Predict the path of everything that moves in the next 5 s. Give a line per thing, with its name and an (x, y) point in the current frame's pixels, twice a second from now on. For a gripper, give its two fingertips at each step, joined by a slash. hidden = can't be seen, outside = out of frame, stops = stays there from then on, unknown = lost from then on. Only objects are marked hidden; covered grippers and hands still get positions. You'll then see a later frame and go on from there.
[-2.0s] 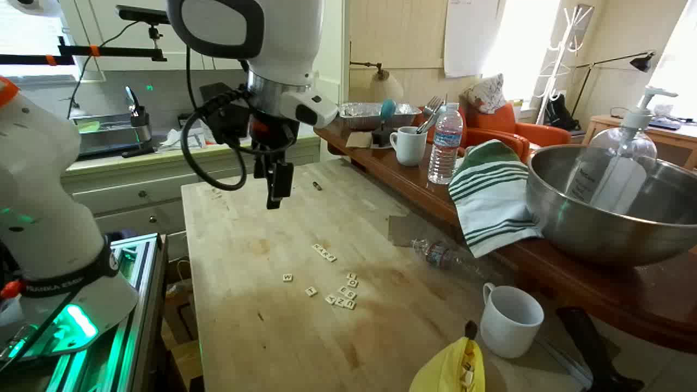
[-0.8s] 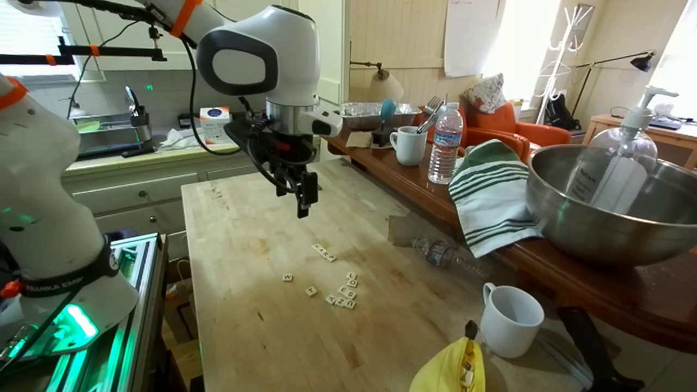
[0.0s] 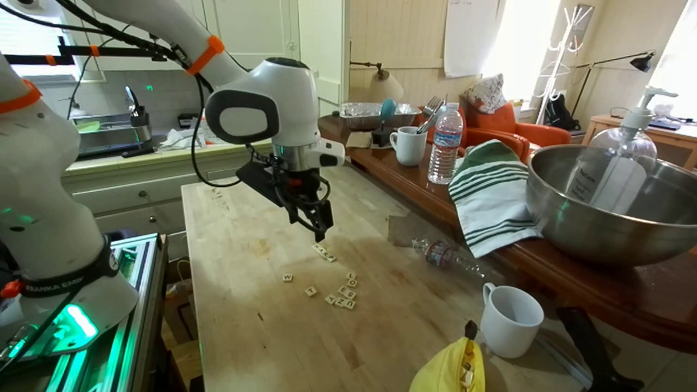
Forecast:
gripper: (320, 240)/(295, 223) (319, 243)/(295, 226) (321, 249)/(298, 232) (318, 251)/(309, 244) (321, 250)/(321, 250) (325, 251)/(325, 251) (325, 251)/(324, 250) (327, 254)/(327, 253) (329, 254)/(329, 254) (327, 247)/(327, 246) (323, 250)/(323, 250)

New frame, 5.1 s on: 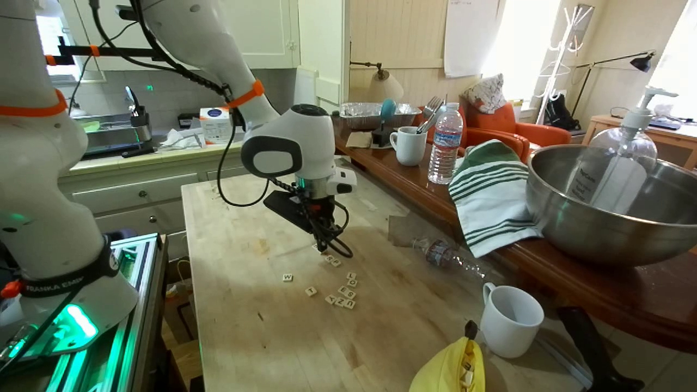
cream letter tile: (344, 290) (344, 290) (344, 290) (344, 290) (344, 290) (344, 290) (344, 290) hidden hidden hidden (334, 277)
gripper: (323, 250)/(323, 249) (323, 250)/(323, 250) (325, 255)/(325, 255) (328, 253)/(328, 253) (329, 251)/(329, 251) (331, 269)/(331, 269) (342, 281)/(342, 281) (346, 288)/(346, 288) (346, 289)/(346, 289) (344, 286)/(344, 286) (334, 277)/(334, 277)

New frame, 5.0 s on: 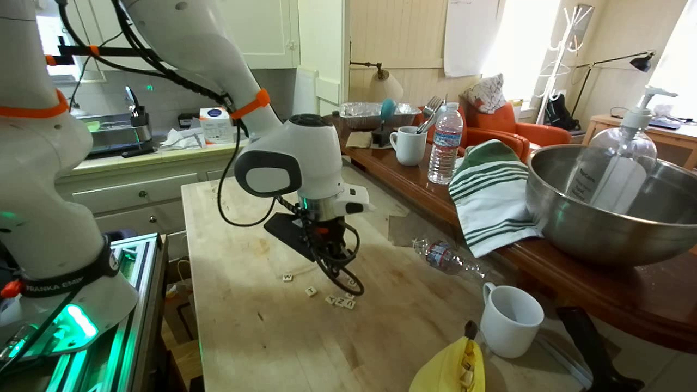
cream letter tile: (334, 277) (322, 268) (313, 262) (311, 259) (313, 257) (317, 256) (321, 256) stops
gripper: (334, 277)/(334, 277) (323, 269)/(323, 268) (312, 260)/(312, 260) (311, 257)/(310, 257) (312, 255)/(312, 254) (316, 252)/(316, 252) (319, 252)/(318, 251) (323, 252)/(323, 251) stops

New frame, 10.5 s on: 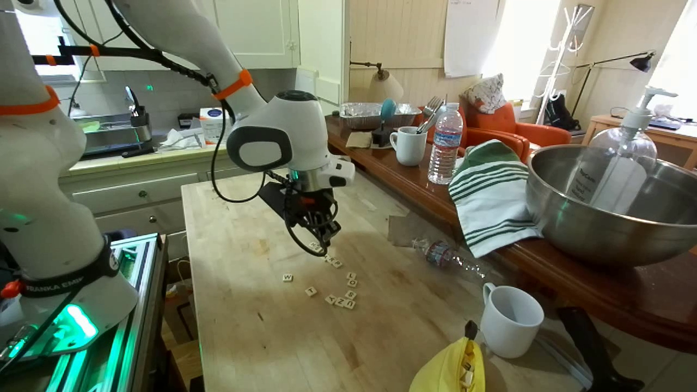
cream letter tile: (337, 262) (337, 262) (337, 262) (337, 262) (338, 265) (342, 275) (344, 281) stops
gripper: (326, 246)/(326, 246) (333, 255)/(332, 255) (338, 263)/(338, 263) (343, 263)/(343, 263) (343, 264)/(343, 263) (348, 276)/(348, 276) (350, 281)/(349, 281) (343, 272)/(342, 272) (321, 281)/(321, 281) (316, 291)/(316, 291) (312, 294)/(312, 294)

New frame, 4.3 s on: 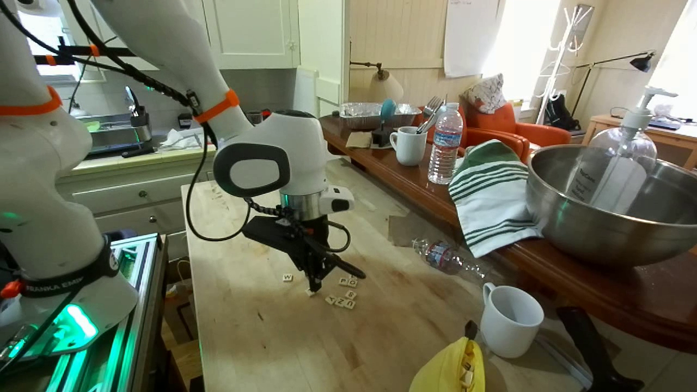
cream letter tile: (311, 291) hidden hidden (311, 290) (316, 281) (323, 274) (330, 270) (334, 267) stops
gripper: (316, 289)/(316, 289) (314, 293)/(313, 293) (309, 295)/(309, 295) (309, 294)/(308, 294) (313, 281)/(313, 281) (319, 277)/(319, 277) (326, 269)/(326, 269) (331, 267)/(331, 267) (332, 268)/(332, 267) (337, 261)/(337, 261) (339, 265)/(339, 265)

